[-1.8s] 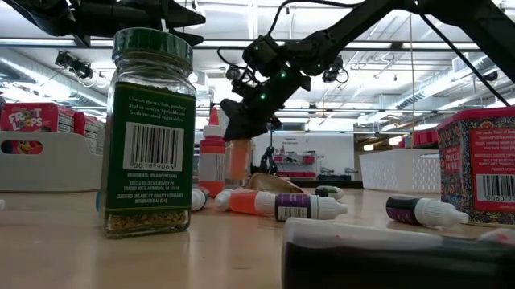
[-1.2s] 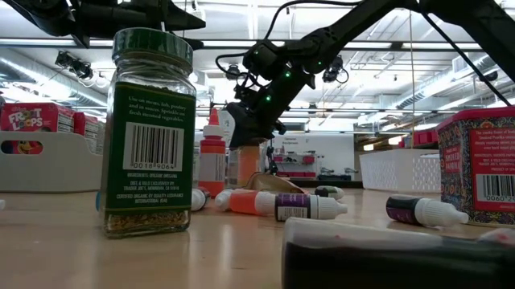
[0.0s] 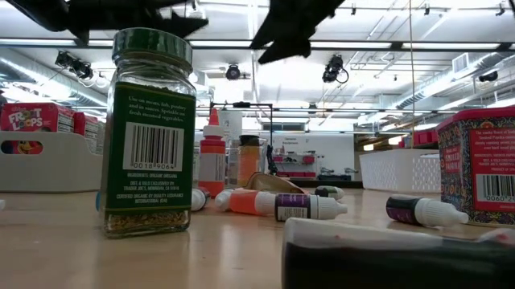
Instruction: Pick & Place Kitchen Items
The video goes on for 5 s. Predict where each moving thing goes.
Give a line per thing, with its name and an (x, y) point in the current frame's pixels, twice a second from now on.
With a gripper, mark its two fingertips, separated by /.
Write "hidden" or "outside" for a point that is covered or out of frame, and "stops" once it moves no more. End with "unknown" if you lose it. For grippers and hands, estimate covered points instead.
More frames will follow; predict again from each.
green-labelled oregano jar: (150, 133) (150, 133) (150, 133) (150, 133) (153, 134) (93, 184) (78, 193) (82, 188) (87, 182) (108, 191) (157, 99)
dark bottle with blue cap: (135, 199) (135, 199) (135, 199) (135, 199) (135, 199) hidden hidden hidden hidden hidden (106, 195)
robot's left gripper: (208, 19)/outside outside (211, 12)/outside (205, 78)/(134, 18) (196, 85)/(125, 36) (207, 57)/(195, 47) (199, 63)/(187, 50) (169, 51)/outside (34, 164)/outside (63, 227)/(37, 221) (107, 153)/(101, 129)
robot's right gripper: (253, 46)/(260, 61) (300, 4)/(297, 32) outside/(299, 14) outside/(299, 14) outside/(299, 15) outside/(299, 15) outside/(299, 16) outside/(296, 6) outside stops

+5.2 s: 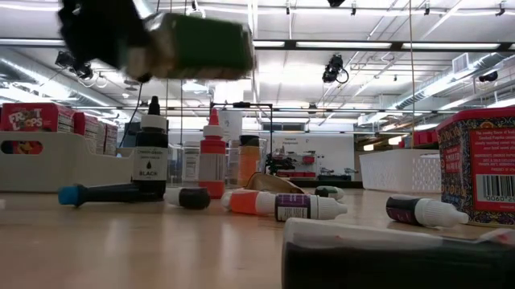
green-labelled oregano jar: (185, 47) (184, 59) (192, 120) (188, 141) (196, 140) (223, 128) (228, 106) (226, 100) (226, 95) (227, 93) (231, 86)
dark bottle with blue cap: (100, 193) (73, 191) (60, 189) (53, 189) stops
robot's left gripper: (147, 79)/(147, 46) (165, 70)/(179, 55) (177, 124)/(193, 112) (176, 139)/(195, 126) (186, 132)/(205, 120) (210, 126)/(225, 109) (214, 104)/(227, 85) (215, 100)/(227, 80) (221, 94)/(232, 74) (224, 91)/(234, 71) (232, 85)/(240, 64)
robot's right gripper: outside outside outside outside outside (282, 26)/(286, 34) (235, 92)/(243, 80) (221, 110)/(231, 95) (221, 106)/(230, 90) (222, 103)/(230, 90) (224, 98)/(236, 84)

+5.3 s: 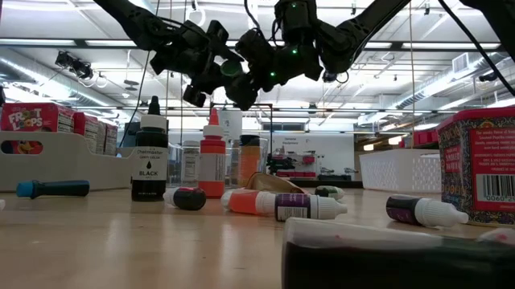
green-labelled oregano jar: (234, 81) (229, 88) (224, 96) (219, 103) (225, 132) (230, 157) (229, 163) stops
robot's left gripper: (237, 79)/(244, 58) (239, 76)/(245, 55) (233, 51)/(230, 31) (218, 56)/(221, 49) (212, 62)/(219, 59) (213, 62)/(219, 59) (209, 64)/(215, 60) (194, 38)/(197, 26) (197, 13)/outside (210, 25)/(202, 6) (213, 39)/(210, 22)
robot's right gripper: (226, 96)/(239, 84) (229, 104)/(238, 96) (215, 109)/(226, 110) (205, 111)/(217, 114) (205, 140)/(219, 144) (206, 132)/(219, 135) (206, 115)/(222, 117) (255, 41)/(263, 53) (312, 30)/(308, 53) (326, 63)/(317, 78) (398, 60)/(351, 71)

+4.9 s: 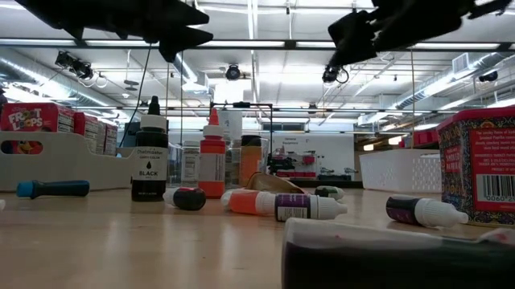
red smoked paprika tin: (491, 167) (491, 167) (492, 167) (490, 167) (487, 167) (485, 167) (485, 167) (485, 167) (485, 167) (485, 167) (477, 162)
robot's right gripper: (378, 50)/(337, 64) (462, 102)/(400, 105) outside/(443, 112) outside/(438, 110) outside/(431, 102) (477, 64)/(398, 69) (468, 63)/(394, 72) (446, 54)/(380, 63) (415, 50)/(356, 57) outside/(420, 88) outside/(424, 145)

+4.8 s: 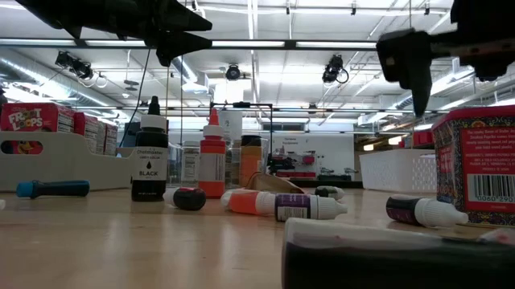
orange spice jar with black lid: (250, 162) (250, 162) (250, 162) (250, 162) (250, 162) (250, 162) (250, 162) (251, 162) (252, 162) (254, 162) (261, 163)
green-labelled oregano jar: (229, 163) (229, 163) (229, 163) (229, 163) (229, 163) (229, 163) (229, 163) (230, 163) (232, 163) hidden (247, 163)
red smoked paprika tin: (485, 167) (466, 155) (446, 143) (383, 124) (290, 100) (215, 87) (219, 115) (228, 127) (227, 119) (228, 137) (234, 160)
dark purple dropper bottle with white cap: (425, 211) (414, 211) (404, 212) (406, 212) (417, 211) (424, 211) stops
robot's left gripper: (212, 43)/(212, 27) (212, 43)/(212, 26) (212, 43)/(212, 26) (213, 39)/(213, 21) outside outside (193, 8)/outside (193, 9)/outside outside outside (193, 1)/outside
robot's right gripper: outside/(424, 115) outside/(423, 158) (511, 152)/(432, 150) (353, 84)/(329, 93) (249, 38)/(255, 41) (203, 82)/(210, 84) (210, 115)/(217, 116) (220, 125)/(224, 122) (222, 115)/(225, 114) (216, 140)/(220, 139) (232, 156)/(233, 152)

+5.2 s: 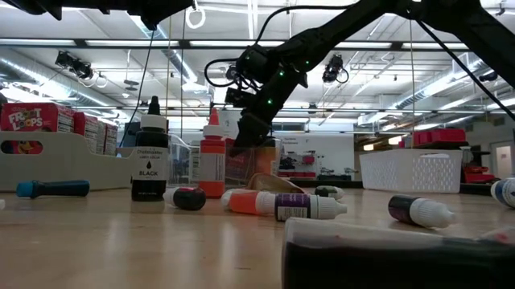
robot's left gripper: (193, 1)/outside (193, 1)/outside (193, 0)/outside (193, 1)/outside (198, 6)/outside (229, 43)/(227, 24) (274, 89)/(277, 82) (294, 112)/(300, 105) (287, 164)/(291, 162) (277, 198)/(281, 198) (271, 204)/(272, 204)
robot's right gripper: (230, 155)/(232, 151) (228, 153)/(230, 149) (226, 150)/(229, 143) (240, 104)/(242, 103) (300, 48)/(289, 61) (327, 37)/(312, 50) (321, 30)/(307, 42) (340, 42)/(325, 55) (350, 39)/(335, 53) (346, 34)/(330, 48) (345, 33)/(330, 48)

